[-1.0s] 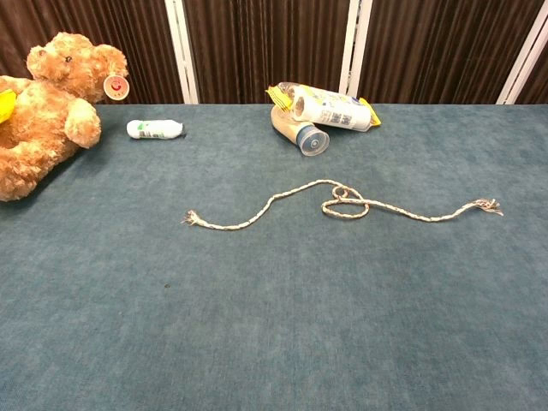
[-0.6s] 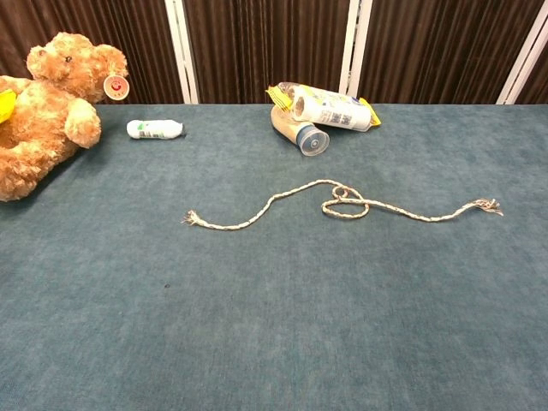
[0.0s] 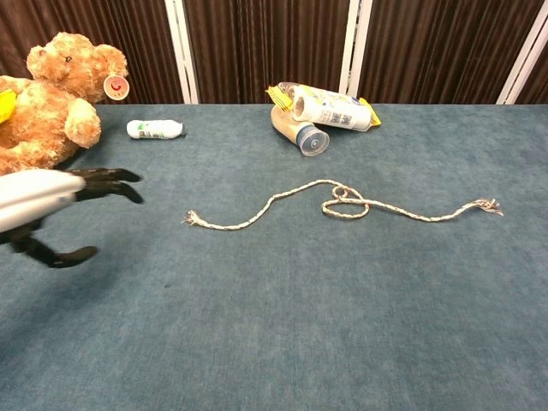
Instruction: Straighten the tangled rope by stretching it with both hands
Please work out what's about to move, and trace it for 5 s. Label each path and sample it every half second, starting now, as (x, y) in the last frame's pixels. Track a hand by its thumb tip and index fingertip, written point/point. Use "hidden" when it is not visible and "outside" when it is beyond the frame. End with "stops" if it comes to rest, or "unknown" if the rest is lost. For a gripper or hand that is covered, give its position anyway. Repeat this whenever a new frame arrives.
white braided rope: (342, 203) (342, 203) (342, 203) (341, 203) (339, 203) (331, 204) (313, 209) (308, 211) stops
left robot hand: (96, 249)/(142, 201) (158, 230)/(181, 208) (193, 223)/(205, 212) (195, 226)/(198, 220) (190, 223)/(190, 217) (165, 217)/(166, 211) (117, 205)/(119, 199) (112, 205)/(112, 199) stops
right robot hand: outside outside outside outside outside outside (496, 214)/(453, 164) (479, 201)/(458, 174) (482, 206)/(470, 189) (482, 204)/(477, 197) (481, 207)/(478, 200)

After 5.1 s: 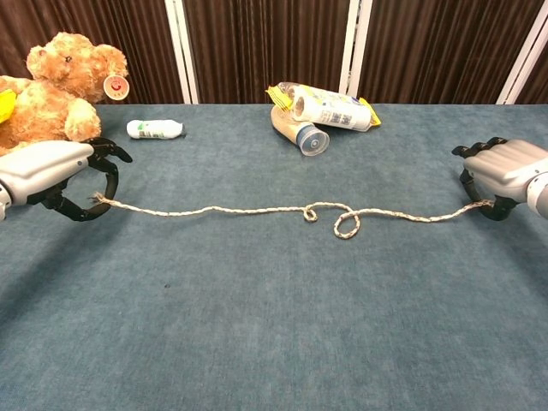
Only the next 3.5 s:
white braided rope: (305, 211) (305, 211) (309, 206) (305, 193) (308, 213) (308, 227) (308, 235) (308, 237)
left robot hand: (109, 205)/(109, 199) (101, 200)/(101, 194) (75, 194)/(76, 188) (52, 210)/(52, 204) (58, 228)/(59, 221) (59, 240)/(59, 233) (60, 244)/(62, 237) (45, 242)/(69, 204)
right robot hand: (481, 208)/(479, 201) (495, 198)/(493, 191) (546, 174)/(545, 166) outside outside outside outside outside

